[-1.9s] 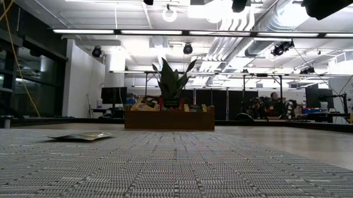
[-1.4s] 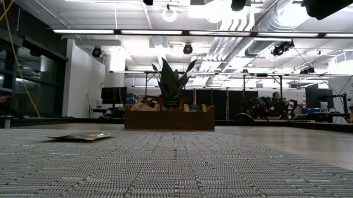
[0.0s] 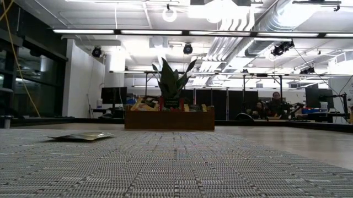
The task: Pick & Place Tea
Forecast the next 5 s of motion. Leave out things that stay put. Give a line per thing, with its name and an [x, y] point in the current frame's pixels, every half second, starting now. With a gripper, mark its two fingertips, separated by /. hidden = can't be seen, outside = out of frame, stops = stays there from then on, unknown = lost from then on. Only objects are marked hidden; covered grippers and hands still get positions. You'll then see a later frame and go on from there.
yellow-green tea packet: hidden [187, 1] [186, 1] [186, 1] [189, 15] [192, 52] [197, 79] [195, 91] [194, 97] [195, 102] [196, 107]
robot's left gripper: outside outside outside outside [161, 11]/[168, 3] [120, 18]/[129, 13] [106, 44]/[116, 32] [106, 48]/[117, 27] [102, 42]/[112, 18] stops
robot's right gripper: outside outside outside outside outside [190, 39]/[190, 39] [198, 74]/[198, 74] [194, 79]/[194, 79] [193, 95]/[193, 95] [196, 97]/[196, 97] [195, 98]/[195, 98]

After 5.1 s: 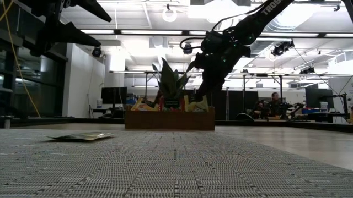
robot's left gripper: [101, 43]/[111, 19] [101, 44]/[110, 19] [101, 44]/[110, 19] [99, 45]/[108, 20] [82, 67]/[91, 42] [64, 120]/[82, 98] [46, 135]/[70, 116] [42, 136]/[64, 119] [50, 127]/[68, 113] [72, 103]/[72, 102] [70, 123]/[70, 123]
robot's right gripper: [196, 98]/[196, 98] [196, 96]/[196, 96] [197, 97]/[197, 100] [197, 78]/[198, 83] [192, 46]/[188, 58] [175, 43]/[175, 58] [143, 47]/[147, 66] [135, 77]/[140, 93] stops

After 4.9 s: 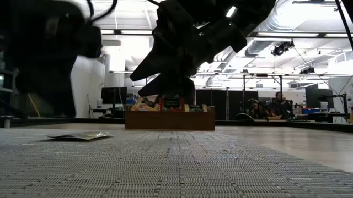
yellow-green tea packet: [81, 136] [88, 136] [93, 135] [95, 135] [99, 134] [105, 133] [106, 132] [103, 131] [102, 129] [106, 122] [110, 115]
grey woven placemat: [164, 164] [166, 164] [167, 164] [167, 164] [170, 163] [173, 161] [173, 161] [173, 160] [173, 160] [171, 161] [170, 163]
robot's left gripper: [74, 111]/[74, 111] [66, 154]/[66, 154] [68, 158]/[68, 158] [69, 158]/[69, 158] [73, 158]/[73, 158] [82, 154]/[82, 154] [81, 155]/[81, 155] [81, 155]/[81, 155] [79, 153]/[79, 153] [82, 127]/[82, 127] [87, 101]/[87, 101]
robot's right gripper: [133, 77]/[139, 92] [131, 73]/[139, 91] [131, 103]/[143, 122] [128, 105]/[141, 126] [125, 101]/[142, 128] [113, 118]/[131, 145] [111, 122]/[130, 148] [121, 134]/[124, 138] [123, 128]/[123, 129] [127, 126]/[127, 126] [126, 109]/[126, 109]

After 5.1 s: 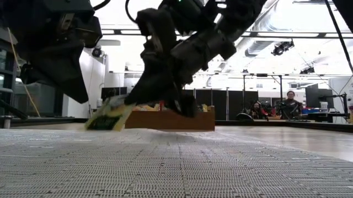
yellow-green tea packet: [111, 114] [138, 56] [156, 17] hidden hidden hidden hidden hidden hidden hidden hidden
robot's left gripper: [85, 101]/[85, 101] [86, 100]/[87, 100] [99, 93]/[99, 93] [148, 38]/[148, 38] outside outside outside outside outside outside outside
robot's right gripper: [128, 103]/[128, 103] [149, 58]/[149, 58] outside outside outside outside outside outside outside outside outside

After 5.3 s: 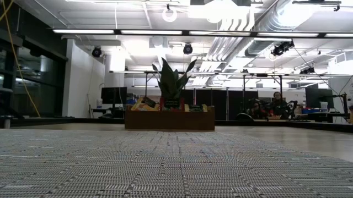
yellow-green tea packet: hidden hidden [196, 22] [201, 49] [200, 82] [199, 96] [199, 97] [200, 100] [201, 105] [202, 110] [202, 112]
wooden tea box: [170, 119] [170, 119] [170, 119] [170, 119] [170, 119] [170, 119] [172, 119] [174, 119] [175, 119] stops
robot's left gripper: outside outside [188, 5]/[188, 5] [195, 44]/[195, 44] [197, 75]/[197, 75] [197, 89]/[197, 89] [189, 92]/[189, 92] [194, 93]/[194, 93] [198, 99]/[198, 99] [197, 98]/[200, 97] [196, 74]/[199, 71]
robot's right gripper: outside outside outside outside/[285, 6] outside/[286, 14] outside/[284, 16] outside/[283, 16] outside/[283, 16] outside/[282, 16] outside/[282, 16] outside/[282, 1]

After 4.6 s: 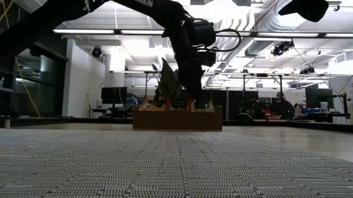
robot's left gripper: [198, 98]/[201, 97] [197, 62]/[199, 60] [183, 33]/[183, 33] [136, 18]/[136, 18] [112, 35]/[112, 35] [108, 55]/[108, 55] [108, 55]/[108, 55] [107, 63]/[107, 63] [101, 84]/[101, 84] [94, 89]/[94, 89] [94, 89]/[94, 89]
robot's right gripper: outside/[280, 14] outside outside/[302, 2] [292, 15]/[292, 15] [276, 25]/[276, 25] [265, 49]/[265, 49] [264, 54]/[264, 54] [265, 63]/[265, 63] [266, 66]/[266, 66] stops

